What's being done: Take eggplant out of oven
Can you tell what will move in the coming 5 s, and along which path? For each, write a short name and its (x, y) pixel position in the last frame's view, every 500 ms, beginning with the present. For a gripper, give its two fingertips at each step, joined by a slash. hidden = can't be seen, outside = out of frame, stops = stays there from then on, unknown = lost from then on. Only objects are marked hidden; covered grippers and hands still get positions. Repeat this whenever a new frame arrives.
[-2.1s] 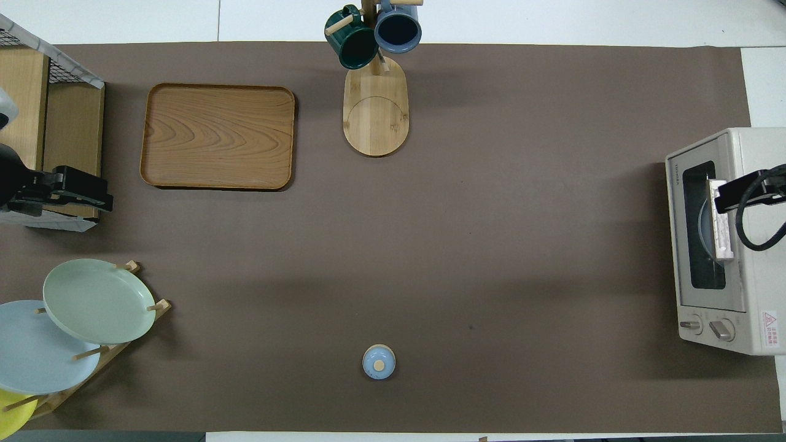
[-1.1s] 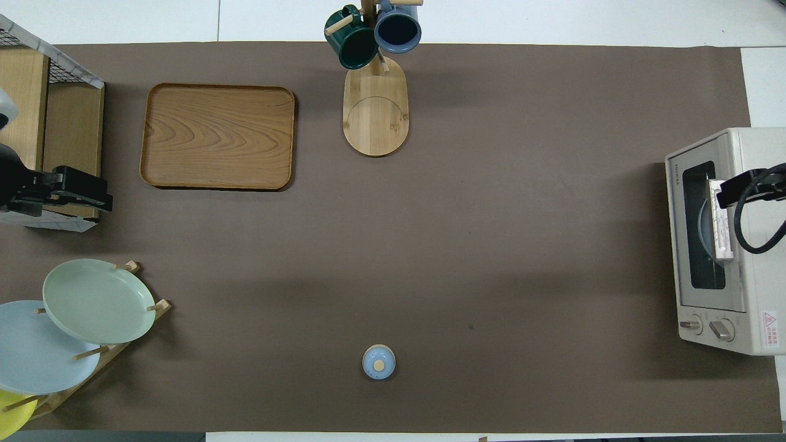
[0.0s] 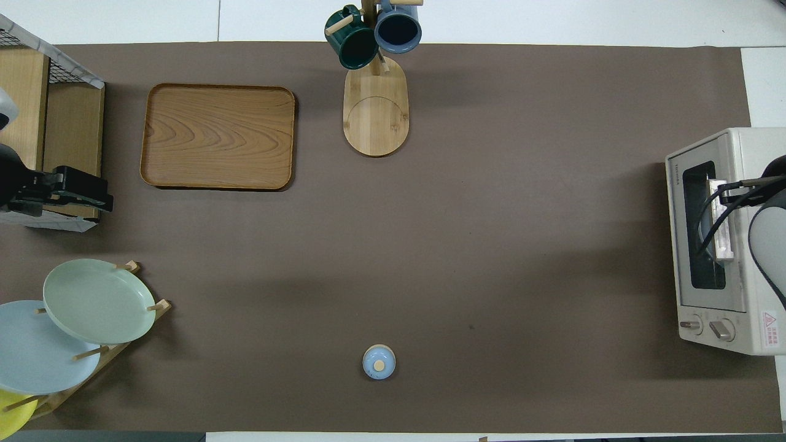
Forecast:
small light blue plate: (742, 228) (742, 228) (742, 228) hidden hidden hidden (742, 228) hidden hidden (643, 210) (545, 218)
toaster oven door with glass window: (705, 225) (705, 225) (704, 225) (686, 225) (658, 227) (639, 230) stops
robot's left gripper: (104, 202)/(37, 207) (104, 202)/(36, 207) (104, 202)/(36, 207) (104, 202)/(36, 207) (104, 202)/(36, 207) (104, 202)/(36, 207) (104, 202)/(37, 207) (107, 202)/(40, 207) (107, 203)/(40, 207) (93, 206)/(70, 208) (86, 203)/(78, 204)
robot's right gripper: (736, 201)/(735, 201) (725, 210)/(724, 210) (718, 215)/(717, 215) (686, 216)/(685, 216) (620, 219)/(619, 219) (587, 213)/(586, 213) (610, 205)/(597, 205) (660, 219)/(631, 219) (648, 225)/(642, 225) (594, 221)/(593, 221) (479, 234)/(478, 234)

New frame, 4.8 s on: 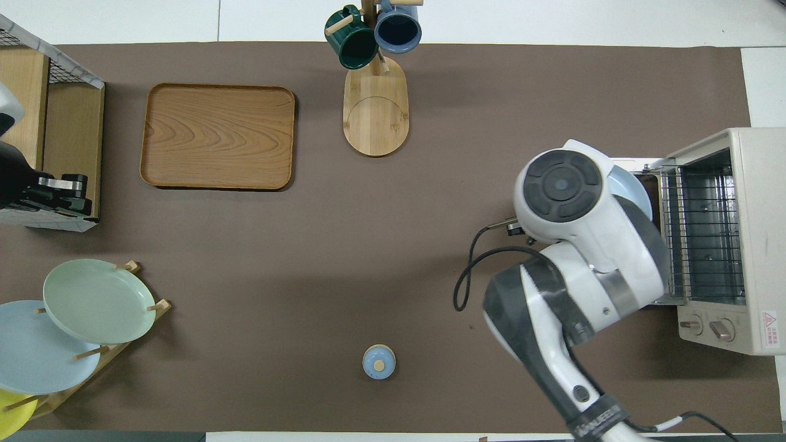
small light blue plate: (605, 211) (483, 224) (402, 239) (394, 247) stops
toaster oven door with glass window: (636, 231) (636, 231) (636, 231) (636, 231) (636, 231) (636, 231) (636, 231) (637, 231) (639, 230) (658, 227) (687, 225)
robot's left gripper: (82, 206)/(81, 206) (98, 196)/(61, 198) (108, 191)/(41, 194) (112, 186)/(46, 189) (145, 181)/(84, 185) (324, 177)/(273, 189) (413, 199)/(372, 214) (412, 192)/(372, 209) (420, 203)/(380, 218) (412, 209)/(388, 218) (407, 211)/(388, 218)
robot's right gripper: (548, 224)/(547, 225) (410, 237)/(409, 237) (350, 259)/(349, 260) (361, 232)/(339, 233) (476, 183)/(454, 185) (548, 205)/(548, 205) (578, 221)/(578, 221) (587, 224)/(586, 224) (590, 225)/(589, 225) (637, 219)/(637, 219) (695, 221)/(695, 221)

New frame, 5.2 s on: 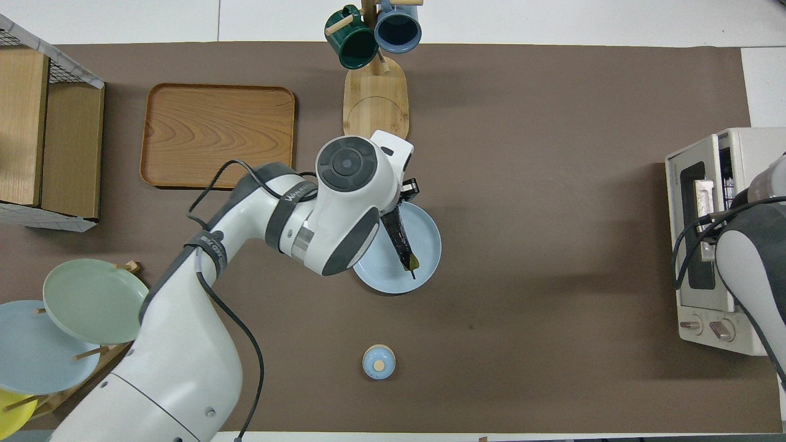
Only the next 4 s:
dark purple eggplant: (397, 230) (344, 200) (204, 144) (199, 137) (201, 137) (210, 142) stops
robot's left gripper: (395, 199)/(377, 206) (254, 129)/(234, 135) (207, 116)/(187, 120) (206, 113)/(186, 114) (209, 111)/(189, 111) (216, 116)/(177, 115) (165, 109)/(116, 112) (53, 148)/outside (64, 217)/outside
robot's right gripper: (714, 238)/(713, 238) (735, 239)/(706, 243) (754, 225)/(689, 233) (755, 209)/(689, 216) (759, 211)/(691, 219) (764, 212)/(696, 219) (773, 204)/(705, 210) stops

